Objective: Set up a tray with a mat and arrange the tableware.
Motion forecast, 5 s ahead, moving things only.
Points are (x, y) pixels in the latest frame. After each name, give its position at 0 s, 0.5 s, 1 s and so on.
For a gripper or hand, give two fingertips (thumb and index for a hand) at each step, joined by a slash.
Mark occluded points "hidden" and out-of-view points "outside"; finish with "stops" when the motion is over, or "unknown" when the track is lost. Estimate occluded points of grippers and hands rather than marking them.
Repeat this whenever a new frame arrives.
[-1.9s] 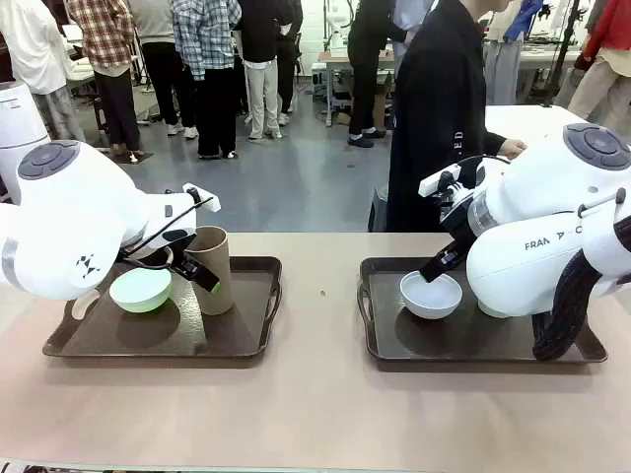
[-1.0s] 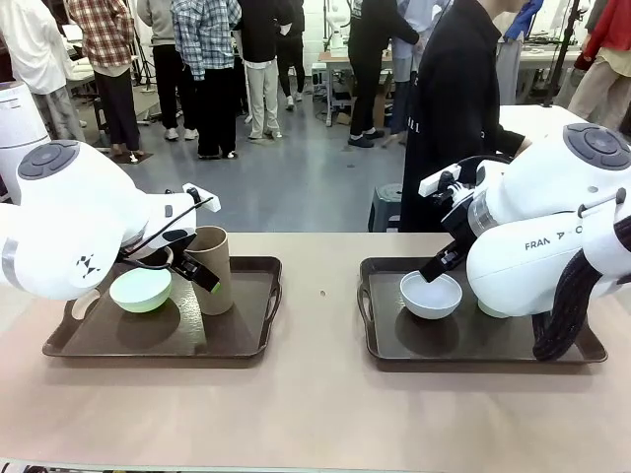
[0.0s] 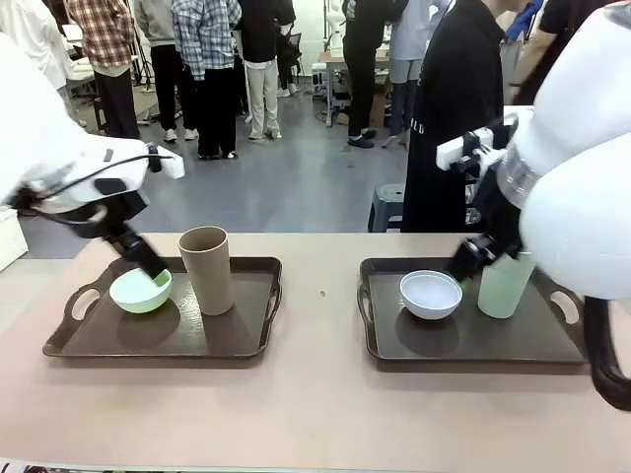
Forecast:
beige cloth mat: hidden hidden (548, 126) (534, 133) (510, 144) (486, 157) (464, 176) (456, 196) (462, 204) stops
hand on the left: outside outside (576, 120)/(583, 132) (552, 127)/(557, 139) (513, 139)/(514, 150) (476, 151)/(472, 162) (445, 168)/(436, 178) (429, 183)/(416, 192) (433, 187)/(419, 196) (432, 186)/(418, 195) (429, 183)/(416, 192)
hand on the right: outside outside (557, 110)/(580, 121) (540, 116)/(560, 126) (511, 126)/(527, 135) (487, 139)/(499, 146) (479, 162)/(490, 167) (484, 182)/(493, 187) (494, 189)/(504, 196) stops
robot's left gripper: (164, 280)/(132, 253) (133, 298)/(104, 270) (93, 239)/(72, 249) (49, 162)/(53, 207) outside/(18, 222) outside/(18, 212) stops
robot's right gripper: (509, 255)/(460, 281) (550, 284)/(496, 310) (603, 282)/(559, 274) (619, 264)/(611, 228) outside outside stops

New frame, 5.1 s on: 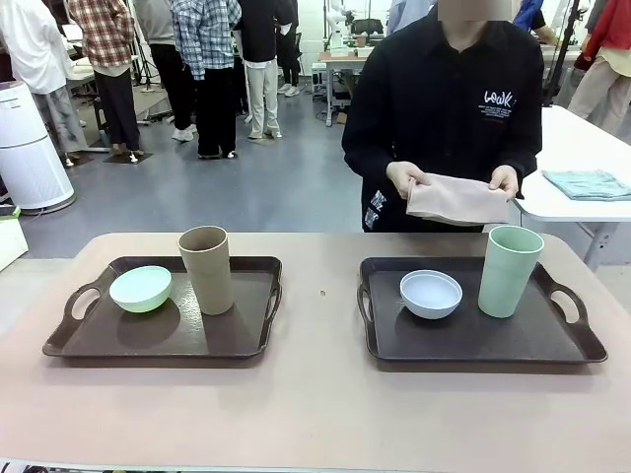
beige cloth mat: (457, 199) (447, 193) (434, 177) (424, 161) (436, 174) (426, 180) (406, 182) (409, 184) (419, 185) (434, 185) (422, 193)
hand on the left: (429, 182)/(415, 191) (420, 172)/(407, 181) (422, 142)/(418, 153) (430, 130)/(430, 138) (424, 123)/(415, 128) (424, 130)/(420, 146) (414, 137)/(408, 146) (414, 137)/(407, 145) (395, 139)/(389, 146) (357, 141)/(353, 149) (341, 156)/(339, 165)
hand on the right: (492, 187)/(503, 194) (480, 187)/(490, 194) (457, 190)/(465, 203) (443, 146)/(442, 152) (449, 135)/(443, 143) (440, 132)/(436, 144) (423, 131)/(421, 145) (432, 139)/(427, 147) (459, 141)/(456, 149) (501, 140)/(512, 149) (490, 165)/(498, 173)
robot's left gripper: outside/(17, 210) outside/(18, 210) (45, 153)/(40, 196) (77, 162)/(62, 195) (157, 162)/(131, 173) (191, 161)/(163, 168) (224, 160)/(188, 165) (323, 177)/(273, 171) (329, 175)/(278, 169) (368, 221)/(314, 220) (417, 221)/(365, 225)
robot's right gripper: outside outside outside outside outside outside outside (627, 212)/outside (629, 211)/outside (584, 218)/(611, 250) (548, 219)/(573, 252)

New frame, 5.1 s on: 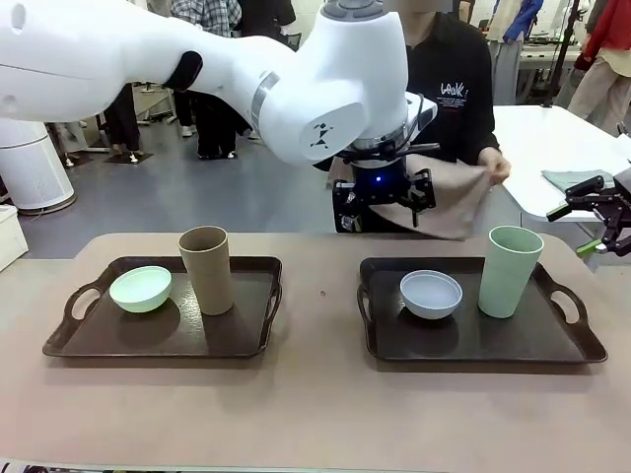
light blue bowl: (431, 294) (431, 294) (431, 294) (431, 294) (431, 294) (431, 294) (431, 294) (431, 294) (431, 293) (431, 293) (434, 263)
mint green cup: (509, 271) (509, 271) (509, 271) (508, 271) (508, 272) (507, 272) (505, 270) (502, 269) (501, 269) (501, 269) (528, 243)
beige cloth mat: (419, 194) (396, 185) (406, 159) (408, 157) (406, 169) (405, 180) (405, 184) (409, 183) (419, 185) (431, 199) (428, 207)
hand on the left: (338, 159)/(336, 169) (375, 130)/(377, 140) (413, 72)/(417, 83) (410, 76)/(416, 87) outside outside outside (355, 136)/(354, 145) (341, 133)/(344, 143) outside outside
hand on the right: (488, 169)/(495, 178) (431, 165)/(435, 176) (427, 124)/(431, 133) (426, 115)/(423, 121) (428, 122)/(425, 129) (430, 129)/(427, 137) (449, 133)/(446, 142) (475, 127)/(475, 135) (499, 126)/(501, 135) (510, 155)/(509, 167) (517, 171)/(517, 184)
robot's left gripper: (414, 222)/(362, 226) (408, 235)/(358, 241) (425, 251)/(376, 261) (429, 262)/(381, 272) (430, 277)/(384, 285) (427, 283)/(382, 289) (424, 290)/(379, 293) (408, 298)/(396, 299) (408, 298)/(396, 299) (404, 297)/(402, 297) (403, 271)/(401, 271)
robot's right gripper: (550, 220)/(576, 253) (540, 230)/(568, 260) (512, 243)/(541, 268) (511, 251)/(542, 275) (498, 258)/(529, 281) (489, 269)/(519, 292) (484, 268)/(514, 293) (486, 278)/(496, 287) (487, 282)/(490, 285) (483, 277)/(498, 289) (498, 247)/(525, 272)

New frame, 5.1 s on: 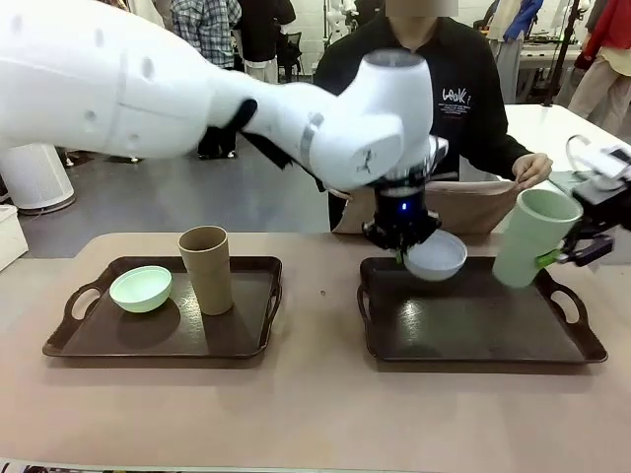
light blue bowl: (435, 255) (445, 213) (439, 222) (441, 221) (441, 220) (441, 220) (441, 220) (440, 222) (436, 240) (431, 277) (433, 285)
mint green cup: (534, 236) (590, 192) (586, 197) (586, 197) (586, 197) (586, 197) (586, 197) (584, 199) (567, 221) (531, 268) (527, 279)
beige cloth mat: (426, 208) (458, 185) (474, 265) (479, 308) (480, 315) (481, 321) (481, 326) stops
hand on the left: outside (376, 154)/(369, 168) (375, 278)/(375, 290) (382, 335)/(385, 349) (372, 292)/(370, 303) (363, 248)/(356, 257) (359, 234)/(351, 243) (353, 218)/(346, 225) outside (434, 207)/(429, 215) (440, 205)/(436, 214)
hand on the right: (519, 173)/(519, 186) (570, 143)/(577, 151) (588, 269)/(596, 286) (614, 324)/(625, 340) (574, 287)/(586, 297) (534, 249)/(546, 253) (508, 234)/(518, 236) (485, 213)/(492, 218) outside outside outside
robot's left gripper: (405, 256)/(403, 256) (408, 217)/(406, 217) (405, 225)/(402, 225) (406, 224)/(404, 224) (406, 224)/(404, 224) (406, 224)/(404, 224) (406, 224)/(404, 224) (406, 224)/(404, 224) (401, 259)/(399, 259) (402, 279)/(400, 280) (405, 287)/(403, 287)
robot's right gripper: (511, 234)/(540, 261) (559, 192)/(594, 227) (556, 198)/(591, 232) (557, 197)/(592, 232) (556, 197)/(591, 232) (556, 197)/(591, 232) (556, 197)/(591, 232) (556, 197)/(591, 232) (532, 235)/(564, 266) (506, 269)/(535, 297) (503, 278)/(533, 306)

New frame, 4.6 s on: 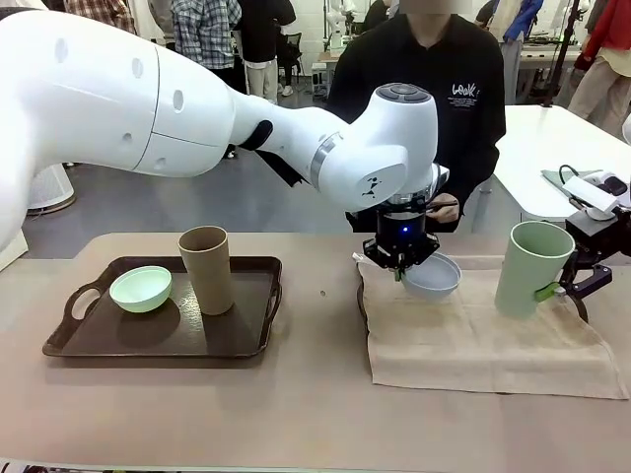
light blue bowl: (431, 276) (433, 287) (434, 294) stops
mint green cup: (532, 268) (526, 281) (525, 286) stops
light blue cloth mat: (589, 185) (589, 185) (589, 185) (589, 185) (589, 185) (589, 185) (591, 185) (587, 180) (553, 161) (516, 157) (484, 168)
hand on the left: (434, 207)/(429, 215) (442, 204)/(438, 214) (451, 193)/(445, 202) (464, 189)/(466, 196) (510, 175)/(506, 183) (566, 169)/(562, 178) (592, 176)/(588, 187) (607, 179)/(603, 189) (576, 162)/(574, 170) (526, 156)/(525, 165) (474, 159)/(468, 169)
hand on the right: outside outside (444, 187)/(455, 192) (462, 181)/(473, 182) (498, 162)/(508, 161) (530, 154)/(541, 154) (552, 159)/(563, 159) (564, 160)/(576, 160) (532, 145)/(551, 141) (503, 144)/(521, 142) (487, 153)/(499, 156)
robot's left gripper: (402, 278)/(400, 278) (405, 289)/(403, 289) (408, 295)/(401, 295) (416, 301)/(397, 301) (418, 297)/(384, 297) (397, 265)/(359, 265) (322, 223)/(282, 217) (288, 202)/(246, 194) (296, 208)/(255, 201) (296, 207)/(254, 200) (192, 162)/(153, 179)
robot's right gripper: (506, 269)/(535, 297) (502, 281)/(532, 309) (500, 285)/(531, 313) (508, 286)/(542, 315) (546, 286)/(580, 314) (597, 263)/(620, 280) outside outside outside outside outside

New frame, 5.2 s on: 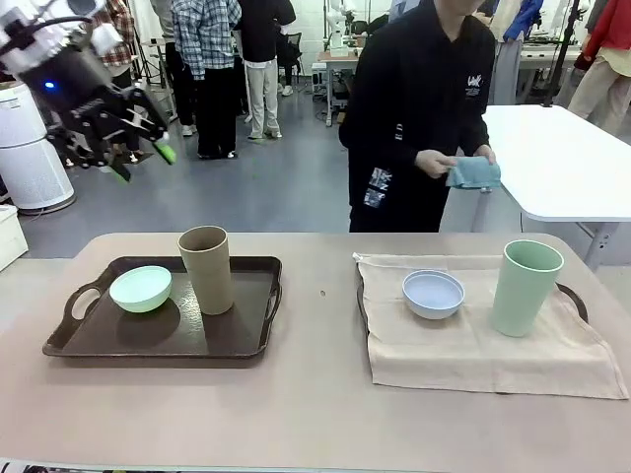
light blue cloth mat: (473, 172) (397, 171) (329, 171) (295, 178) (262, 184) (229, 191) (210, 194) (205, 198) (209, 195) (216, 186) (224, 174)
hand on the left: (456, 162)/(447, 171) (377, 157)/(370, 165) (307, 154)/(302, 161) (272, 159)/(266, 166) (237, 164)/(231, 170) (201, 169)/(195, 174) (177, 173)/(171, 179) (173, 176)/(165, 182) (177, 171)/(168, 179) (191, 148)/(190, 159) (213, 131)/(218, 142)
hand on the right: (483, 158)/(493, 162) (414, 160)/(423, 167) (353, 164)/(361, 173) (322, 171)/(329, 181) (290, 179)/(298, 189) (259, 186)/(267, 197) (248, 183)/(256, 195) (245, 187)/(252, 198) (247, 183)/(256, 194) (253, 190)/(255, 200) (254, 168)/(260, 184)
robot's left gripper: (171, 162)/(131, 180) (144, 149)/(109, 176) (135, 147)/(102, 176) (58, 112)/(56, 162) (24, 133)/(29, 183) outside outside outside outside stops

